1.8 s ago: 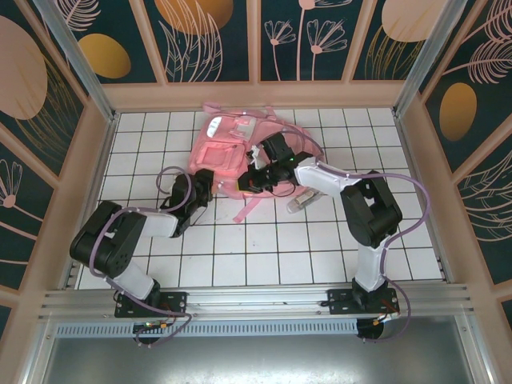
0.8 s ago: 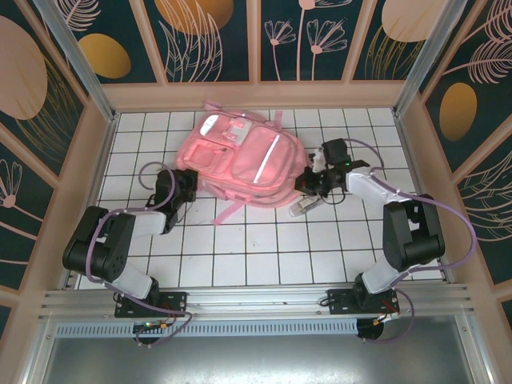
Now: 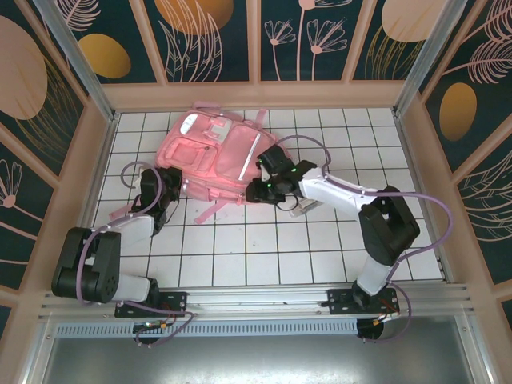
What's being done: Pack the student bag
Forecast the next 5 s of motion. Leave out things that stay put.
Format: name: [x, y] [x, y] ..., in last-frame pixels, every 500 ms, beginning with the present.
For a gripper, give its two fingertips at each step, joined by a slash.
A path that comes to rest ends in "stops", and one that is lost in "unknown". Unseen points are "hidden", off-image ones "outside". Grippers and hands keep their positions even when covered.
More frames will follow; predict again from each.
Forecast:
pink backpack: [222, 156] [226, 157] [226, 157] [222, 158] [225, 155] [227, 153] [226, 154] [224, 154] [225, 154] [225, 155] [238, 147]
light blue sticky note pad: hidden hidden hidden hidden hidden [265, 202] [262, 203] [262, 203] [262, 203] [262, 203] [251, 204]
robot's left gripper: [178, 171]/[178, 170] [183, 175]/[183, 174] [183, 175]/[183, 175] [176, 177]/[176, 176] [178, 150]/[181, 142] [176, 164]/[183, 148] [194, 184]/[196, 170] [200, 180]/[201, 179] [201, 178]/[201, 178] [194, 173]/[194, 172] [175, 137]/[186, 119]
robot's right gripper: [250, 198]/[259, 199] [235, 198]/[246, 198] [242, 200]/[248, 199] [257, 196]/[257, 196] [250, 190]/[250, 190] [218, 188]/[218, 188] [211, 186]/[211, 186] [223, 196]/[223, 196] [270, 181]/[270, 181] [274, 172]/[274, 172] [218, 187]/[218, 186]

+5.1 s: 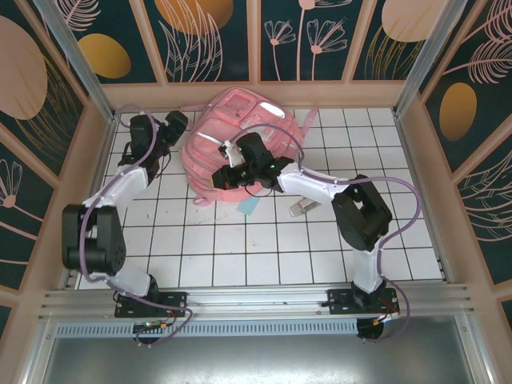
robot's left gripper: [170, 136]/[182, 118] [179, 189]/[188, 170] [198, 187]/[204, 173] [204, 184]/[206, 179] [205, 182]/[206, 181] [205, 181]/[205, 181] [204, 178]/[204, 177] [200, 176]/[200, 175] [200, 172]/[200, 171] [199, 168]/[199, 168] [198, 165]/[199, 165]
robot's right gripper: [212, 182]/[212, 182] [213, 180]/[213, 180] [232, 183]/[238, 184] [230, 182]/[237, 183] [234, 184]/[242, 185] [239, 188]/[239, 188] [265, 177]/[265, 177] [276, 162]/[277, 162] [283, 161]/[283, 161] [288, 156]/[288, 156] [288, 154]/[288, 154]

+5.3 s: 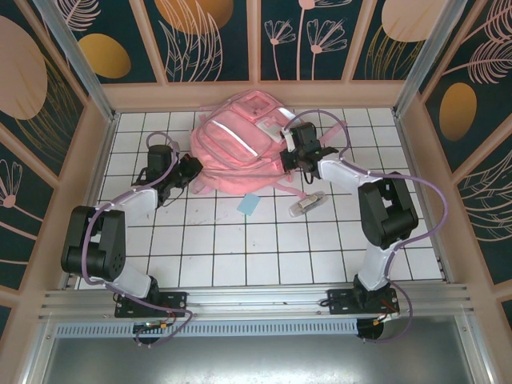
pink backpack: [246, 144] [245, 146] [244, 147] [244, 147] [244, 147] [244, 147] [244, 147] [243, 147] [243, 146] [243, 147] [228, 152]
robot's left gripper: [199, 164]/[200, 164] [199, 163]/[199, 163] [196, 172]/[197, 172] [199, 174]/[200, 173] [201, 175]/[202, 175] [188, 166]/[197, 161] [224, 178]/[233, 177] [234, 179]/[245, 179] [239, 181]/[240, 181] [216, 179]/[216, 179] [218, 180]/[219, 180]
robot's right gripper: [290, 154]/[290, 154] [288, 154]/[294, 152] [262, 154]/[277, 150] [245, 167]/[261, 163] [236, 179]/[251, 179] [262, 153]/[276, 156] [254, 148]/[263, 151] [255, 150]/[257, 151] [255, 151]/[256, 151] [257, 151]/[257, 151] [250, 141]/[250, 141]

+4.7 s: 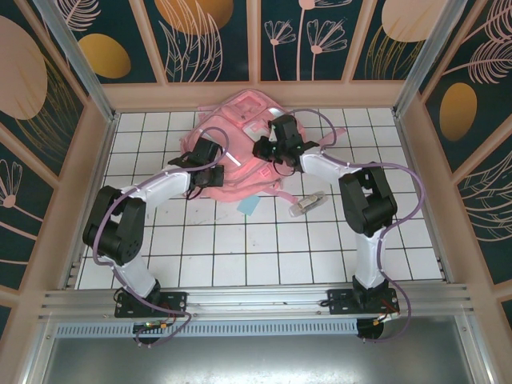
pink backpack: [242, 147] [218, 155] [220, 170] [219, 169] [218, 166] [218, 163] [218, 160] stops
light blue sticky note pad: [249, 204] [252, 206] [279, 204] stops
robot's left gripper: [213, 177]/[214, 177] [230, 182]/[230, 182] [254, 190]/[255, 190] [253, 191]/[253, 191] [236, 199]/[237, 199] [203, 205]/[204, 205] [181, 189]/[187, 188] [171, 174]/[192, 170] [209, 172]/[234, 165] [200, 178]/[225, 171] [200, 177]/[225, 171]
robot's right gripper: [256, 149]/[256, 149] [245, 131]/[245, 131] [262, 139]/[272, 143] [255, 168]/[257, 169] [257, 159]/[257, 159] [257, 156]/[257, 156] [252, 152]/[252, 152] [260, 139]/[270, 140] [282, 193]/[295, 195] [272, 201]/[289, 197] [272, 208]/[285, 193]

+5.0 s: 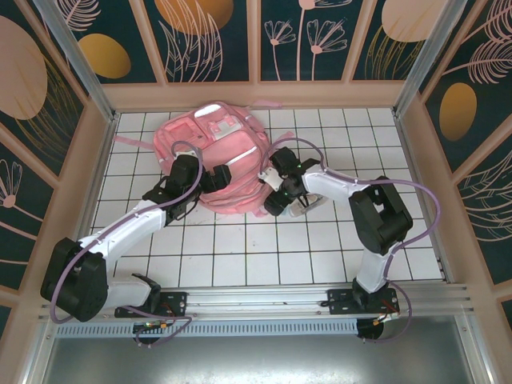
light blue sticky note pad: [279, 204] [279, 204] [279, 204] [282, 205] [283, 204] [283, 204] [281, 208] [287, 208] [298, 194] [300, 184] [299, 185]
robot's left gripper: [200, 177]/[225, 171] [199, 177]/[224, 170] [199, 177]/[224, 170] [201, 175]/[226, 169] [204, 173]/[229, 167] [204, 173]/[229, 167] [204, 172]/[228, 166] [203, 172]/[228, 165] [204, 167]/[230, 165] [217, 167]/[242, 173] [217, 174]/[233, 181]
robot's right gripper: [272, 208]/[285, 193] [271, 210]/[283, 190] [272, 210]/[283, 193] [275, 208]/[280, 201] [273, 197]/[291, 183] [272, 207]/[292, 194] [271, 210]/[289, 199] [278, 205]/[286, 201] [290, 188]/[295, 187] [295, 177]/[299, 177] [294, 180]/[298, 180]

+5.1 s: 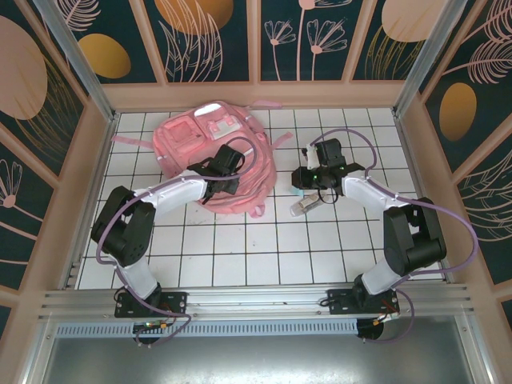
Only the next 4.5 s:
light blue sticky note pad: [298, 186] [280, 178] [261, 170] [242, 162] [242, 160] hidden hidden hidden hidden hidden
robot's left gripper: [222, 175]/[231, 179] [226, 161]/[227, 161] [229, 152]/[230, 152] stops
robot's right gripper: [294, 180]/[298, 180] [286, 174]/[289, 174] [249, 157]/[252, 158] [238, 149]/[247, 156] [244, 146]/[253, 152] [234, 152]/[238, 154] [240, 159]/[249, 162] [298, 186]/[322, 199] [308, 199]/[328, 214] [303, 197]/[319, 209]

